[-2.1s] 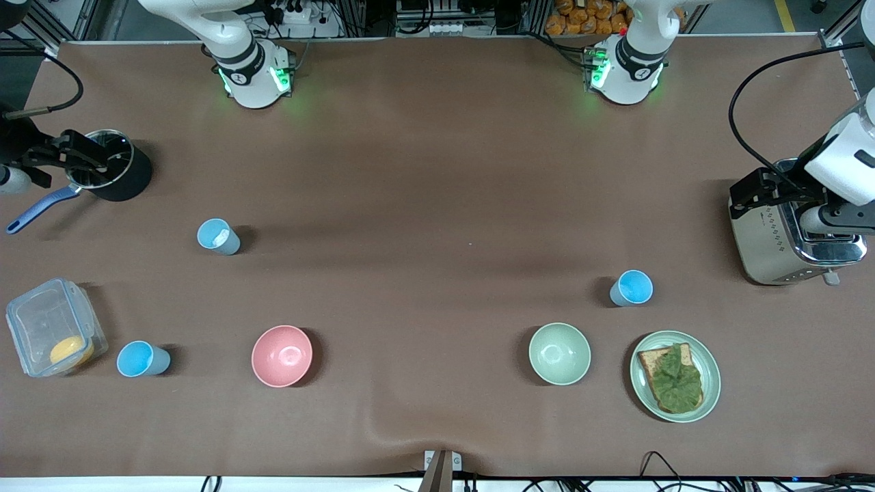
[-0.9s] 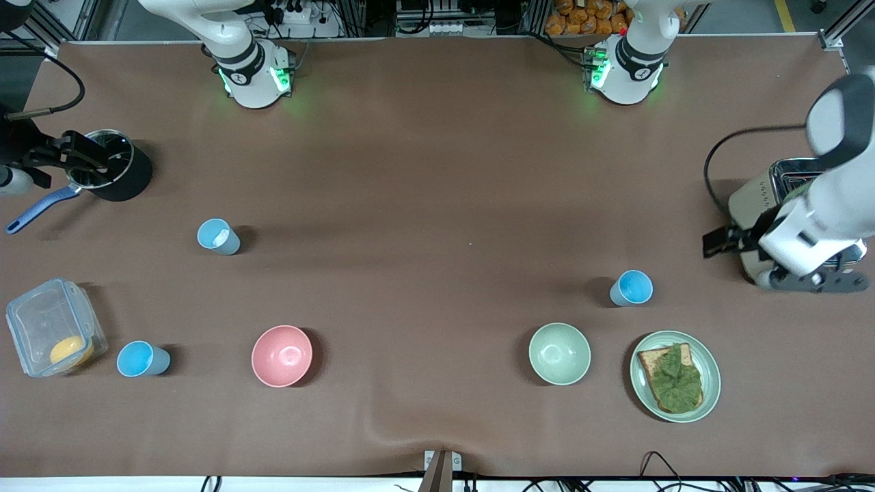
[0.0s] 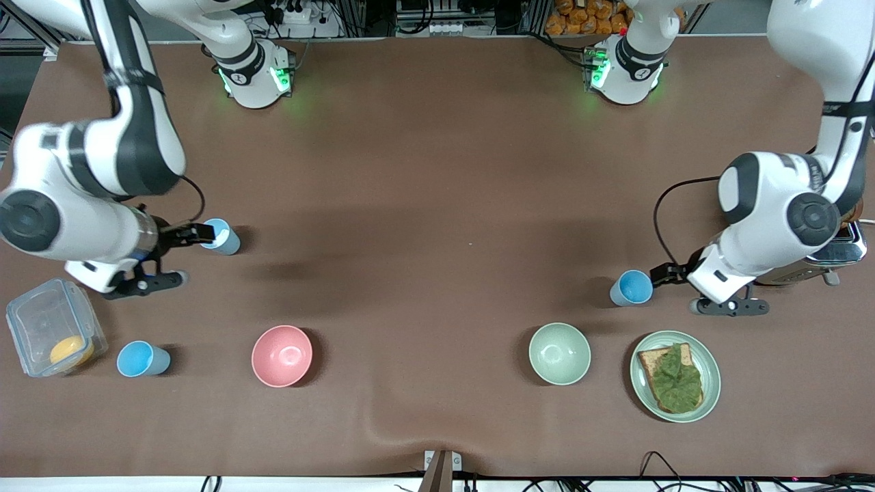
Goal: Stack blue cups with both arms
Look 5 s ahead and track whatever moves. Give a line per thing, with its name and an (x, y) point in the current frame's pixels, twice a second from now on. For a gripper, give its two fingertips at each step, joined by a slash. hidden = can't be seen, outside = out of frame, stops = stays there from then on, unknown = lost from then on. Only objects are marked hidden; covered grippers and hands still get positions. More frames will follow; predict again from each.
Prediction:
light blue cup: (219, 236) (219, 236) (221, 238) (222, 239) (225, 241) (254, 241) hidden hidden hidden hidden hidden
blue cup: (630, 288) (630, 288) (630, 288) (630, 288) (629, 290) (631, 297) (631, 300) (625, 298) (589, 289) (548, 276) (513, 261)
robot's left gripper: (656, 285)/(696, 286) (630, 290)/(668, 290) (629, 292)/(667, 293) (626, 292)/(659, 292) (637, 294)/(643, 294) (641, 301)/(643, 301) (646, 306)/(647, 306) (640, 302)/(642, 302) (601, 291)/(602, 291) (559, 277)/(560, 277) (525, 261)/(527, 261)
robot's right gripper: (162, 247)/(207, 238) (193, 254)/(232, 247) (205, 238)/(242, 231) (208, 234)/(241, 228) (228, 231)/(233, 230) (247, 231)/(248, 231) (343, 211)/(344, 211) (386, 224)/(387, 224) (402, 233)/(403, 232) (397, 240)/(419, 235) (386, 246)/(424, 238)

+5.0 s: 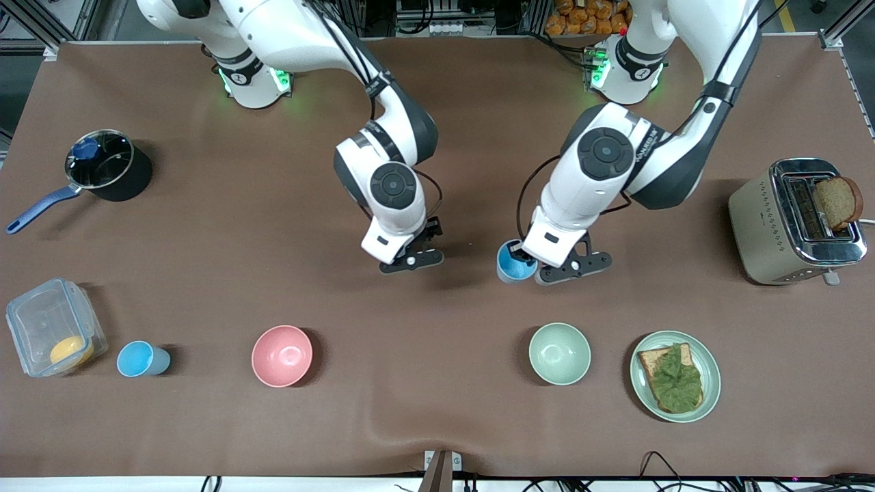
blue cup: (515, 262) (464, 246) (425, 238) (398, 239) stops
robot's left gripper: (527, 262)/(528, 262) (493, 244)/(494, 244) (432, 234)/(433, 234) (415, 236)/(416, 236) (405, 226)/(406, 226) (402, 230)/(407, 229) (402, 250)/(435, 239) (503, 267)/(546, 247) (614, 258)/(665, 245) (661, 240)/(718, 237) (699, 217)/(758, 217)
robot's right gripper: (388, 246)/(425, 238) (324, 248)/(366, 239) (249, 253)/(294, 248) (169, 259)/(215, 258) (80, 218)/(134, 220) (63, 185)/(116, 189) stops

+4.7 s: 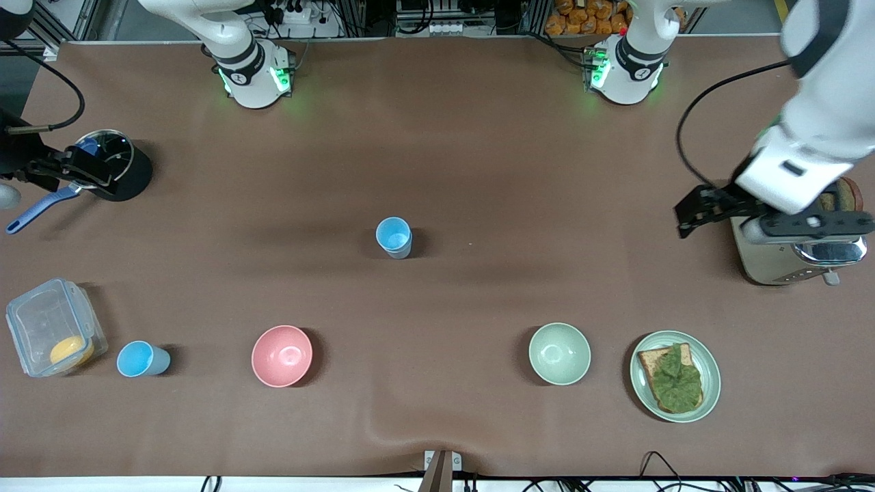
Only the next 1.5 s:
robot's left gripper: (683, 235)/(740, 233) (704, 201)/(763, 200) (707, 186)/(766, 186) (724, 185)/(785, 188)

